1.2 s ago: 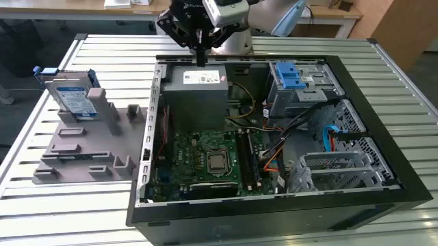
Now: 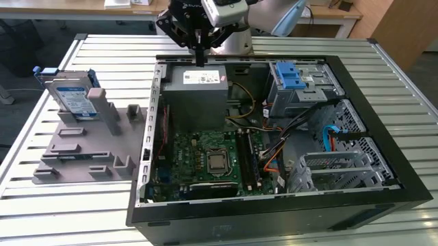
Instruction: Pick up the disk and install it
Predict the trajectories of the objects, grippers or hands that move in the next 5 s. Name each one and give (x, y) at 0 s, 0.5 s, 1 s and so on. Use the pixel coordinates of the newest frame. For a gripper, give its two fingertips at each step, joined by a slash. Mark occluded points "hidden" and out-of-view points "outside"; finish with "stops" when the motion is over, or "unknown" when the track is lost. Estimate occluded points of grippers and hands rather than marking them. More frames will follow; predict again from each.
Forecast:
black robot gripper: (198, 66)/(203, 66) (192, 65)/(196, 65) (185, 65)/(189, 65) (178, 64)/(182, 64) (171, 63)/(175, 63) (161, 62)/(165, 62) (151, 60)/(155, 60) (144, 60)/(149, 60) (140, 59)/(144, 59) (134, 59)/(138, 59) (126, 58)/(130, 58)

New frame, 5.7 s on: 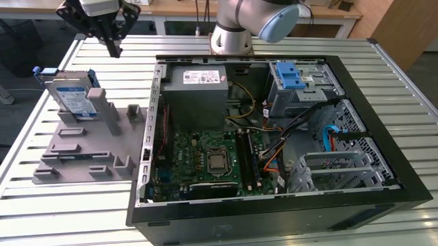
black robot gripper: (113, 57)/(118, 57) (105, 57)/(109, 57) (99, 57)/(104, 57) (94, 57)/(99, 57) (83, 57)/(88, 57) (74, 57)/(79, 57) (65, 58)/(70, 58) (55, 59)/(60, 59) (46, 59)/(50, 59) (38, 59)/(43, 59) (37, 59)/(42, 59)

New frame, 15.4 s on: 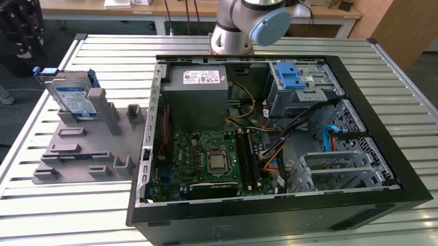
black robot gripper: (32, 69)/(45, 55) (30, 72)/(48, 53) (31, 74)/(50, 53) (35, 76)/(52, 56) (37, 78)/(53, 58) (39, 80)/(55, 61) (41, 82)/(57, 64) (44, 84)/(59, 67) (46, 85)/(60, 70) (48, 87)/(62, 72) (49, 89)/(63, 74)

